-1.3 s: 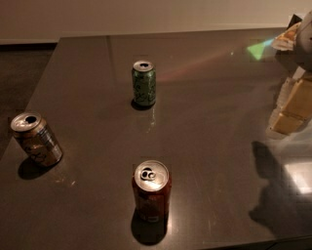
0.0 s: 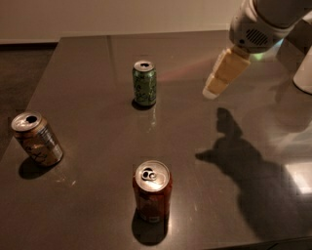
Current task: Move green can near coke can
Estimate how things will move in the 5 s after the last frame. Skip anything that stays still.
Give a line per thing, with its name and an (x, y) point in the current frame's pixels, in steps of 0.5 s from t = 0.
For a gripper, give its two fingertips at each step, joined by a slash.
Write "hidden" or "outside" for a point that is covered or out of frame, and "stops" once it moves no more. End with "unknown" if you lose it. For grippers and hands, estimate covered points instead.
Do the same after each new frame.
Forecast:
green soda can: (144, 83) (144, 83) (144, 83) (144, 83) (144, 83) (144, 83) (144, 83) (147, 82) (154, 82) (164, 95) (174, 108)
robot gripper: (208, 96)/(213, 77) (187, 94)/(195, 73) (166, 92)/(177, 69) (148, 92)/(160, 67) (139, 94)/(152, 67) (133, 93)/(147, 67) (134, 86)/(141, 71) (138, 84)/(144, 69) (147, 84)/(152, 67) (159, 99)/(160, 76) (171, 114)/(168, 85)

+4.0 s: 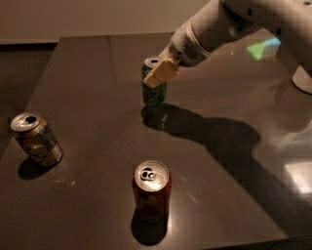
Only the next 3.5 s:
green soda can: (154, 82) (164, 95) (174, 108) (180, 124) (176, 140) (173, 151) stops
robot gripper: (147, 84)/(152, 67) (159, 99)/(160, 76) (171, 114)/(168, 85) (180, 132)/(172, 98) (178, 150)/(166, 115) (175, 162)/(161, 126) (181, 171)/(159, 120) (187, 179)/(157, 112)

